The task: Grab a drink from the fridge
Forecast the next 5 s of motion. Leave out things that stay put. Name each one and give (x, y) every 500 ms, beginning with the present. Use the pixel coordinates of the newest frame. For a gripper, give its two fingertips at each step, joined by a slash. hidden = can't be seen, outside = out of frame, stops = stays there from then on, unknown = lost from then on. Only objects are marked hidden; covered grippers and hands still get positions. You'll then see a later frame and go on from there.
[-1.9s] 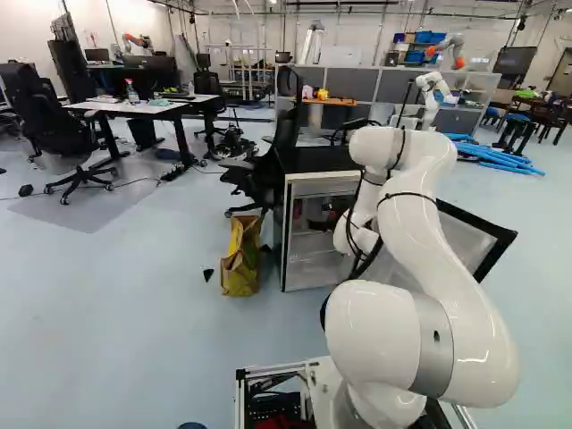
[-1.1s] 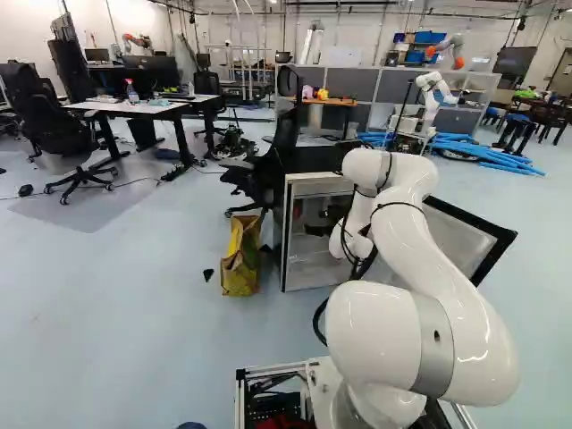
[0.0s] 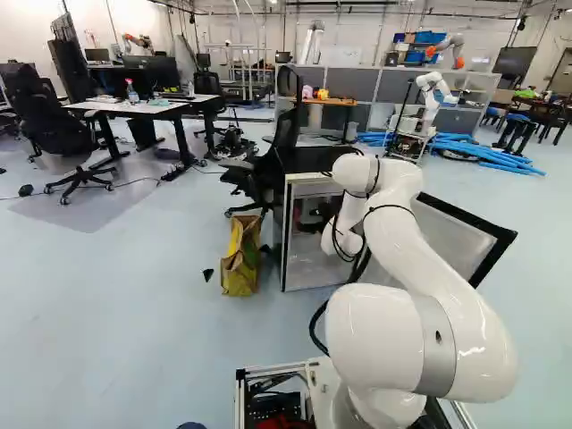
robot's right gripper: (295, 221)/(315, 214) (295, 221)/(314, 214) (297, 219)/(311, 214) (297, 219)/(310, 214) (297, 219)/(310, 214) (295, 217)/(308, 212) (292, 215)/(305, 209) (291, 213)/(303, 207) (289, 213)/(301, 207) stops

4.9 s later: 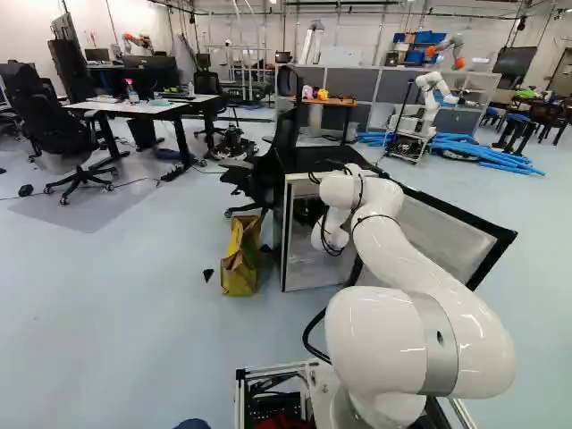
red soda can: (299, 211) (299, 211) (301, 212) (305, 215) (309, 219) (314, 222) (318, 223) (321, 224) (324, 220) (328, 214) (336, 208)
robot's right gripper: (290, 210)/(297, 207) (291, 211)/(298, 208) (292, 215)/(299, 212) (296, 219)/(303, 216) (303, 221)/(310, 219) (308, 221)/(316, 220) (311, 222)/(319, 220) (314, 223)/(323, 221) (316, 219)/(325, 218) (318, 212)/(327, 211) (325, 207)/(336, 205)

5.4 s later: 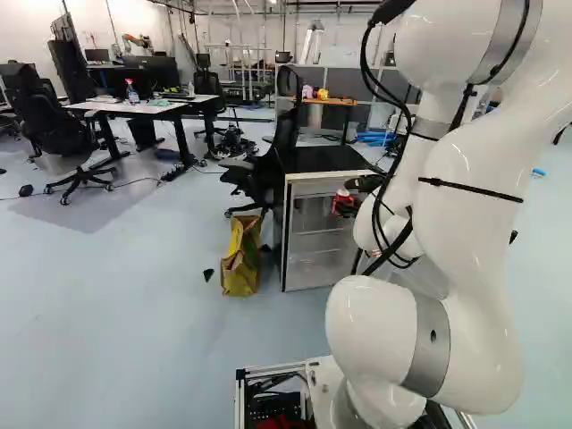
red soda can: (341, 203) (345, 196) (349, 189) (352, 183) (352, 178) (352, 172) (352, 166) (350, 159) (345, 156) (341, 156) (337, 156)
robot's right gripper: (334, 201)/(345, 200) (339, 193)/(351, 192) (341, 185)/(353, 184) (342, 181)/(354, 179) (343, 176)/(355, 175) (343, 171)/(355, 169) (343, 166)/(355, 163) (342, 159)/(354, 156) (337, 156)/(348, 153) (332, 154)/(343, 151) (332, 157)/(342, 155)

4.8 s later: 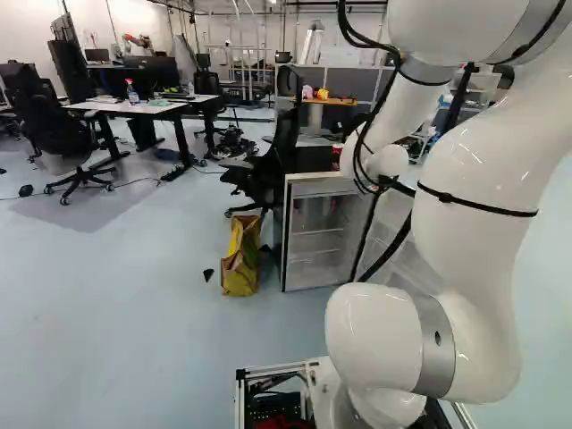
robot's right gripper: (332, 156)/(343, 153) (330, 158)/(341, 157) (328, 156)/(338, 156) (327, 156)/(338, 155) (319, 157)/(349, 155) (323, 161)/(355, 159) (335, 158)/(369, 157) (350, 156)/(386, 156) (367, 160)/(406, 161) (384, 163)/(426, 165) (399, 166)/(443, 169)

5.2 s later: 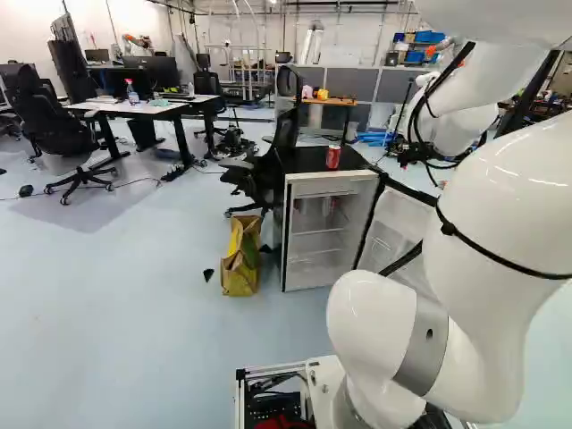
robot's right gripper: (405, 167)/(450, 170) (415, 173)/(461, 177) (423, 173)/(468, 180) (427, 175)/(470, 188) (428, 177)/(468, 194) (433, 177)/(471, 194) (436, 179)/(474, 197) (434, 187)/(471, 205) (431, 195)/(466, 213) (429, 198)/(465, 215) (430, 199)/(466, 218)

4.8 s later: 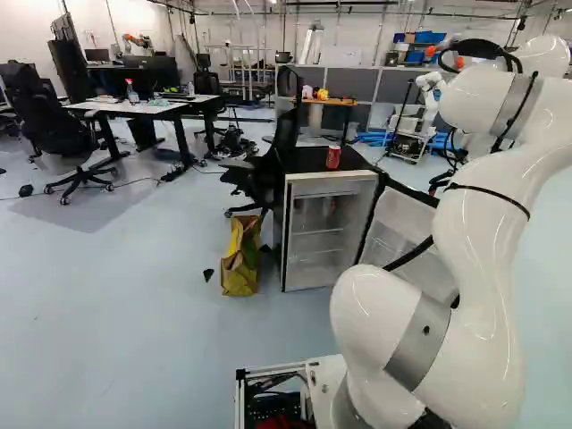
mini fridge door: (426, 255) (426, 255) (426, 255) (419, 258) (410, 261) (400, 264) (388, 266) (374, 268) (362, 268) (351, 267) (344, 264)
robot's right gripper: (430, 198)/(465, 216) (432, 202)/(468, 221) (430, 205)/(467, 225) (426, 209)/(464, 230) (422, 212)/(460, 234) (415, 215)/(454, 237) (406, 218)/(446, 240) (398, 222)/(439, 244) (389, 225)/(432, 244) (379, 227)/(422, 241) (369, 227)/(412, 236)

